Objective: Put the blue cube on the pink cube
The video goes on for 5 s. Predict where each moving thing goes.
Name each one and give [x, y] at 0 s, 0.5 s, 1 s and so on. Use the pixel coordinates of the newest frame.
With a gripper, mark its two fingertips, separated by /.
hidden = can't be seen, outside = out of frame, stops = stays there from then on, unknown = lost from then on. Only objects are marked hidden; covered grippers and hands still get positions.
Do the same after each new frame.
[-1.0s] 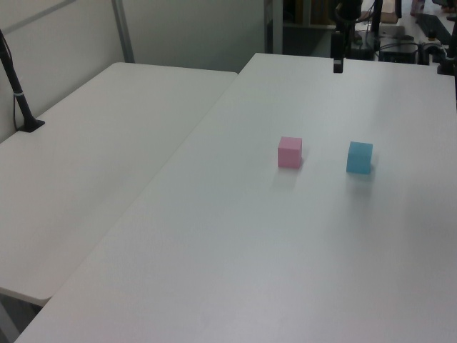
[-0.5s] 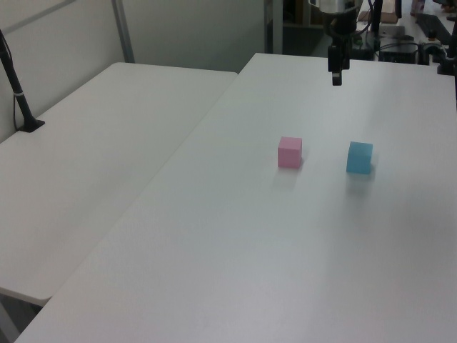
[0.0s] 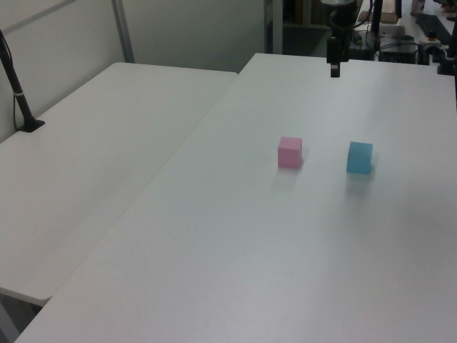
blue cube: [360, 158] [360, 158] [360, 158] [360, 158] [360, 158] [354, 154] [322, 123] [298, 132] [294, 132] [290, 131] [290, 135]
gripper: [344, 63]/[336, 77] [345, 64]/[338, 78] [348, 79]/[342, 94] [351, 118]/[349, 137] [362, 139]/[362, 159] [357, 150]/[358, 163] [323, 110]/[320, 120] [299, 126]/[295, 137] [297, 126]/[293, 136] [293, 125]/[288, 134] [294, 125]/[288, 139]

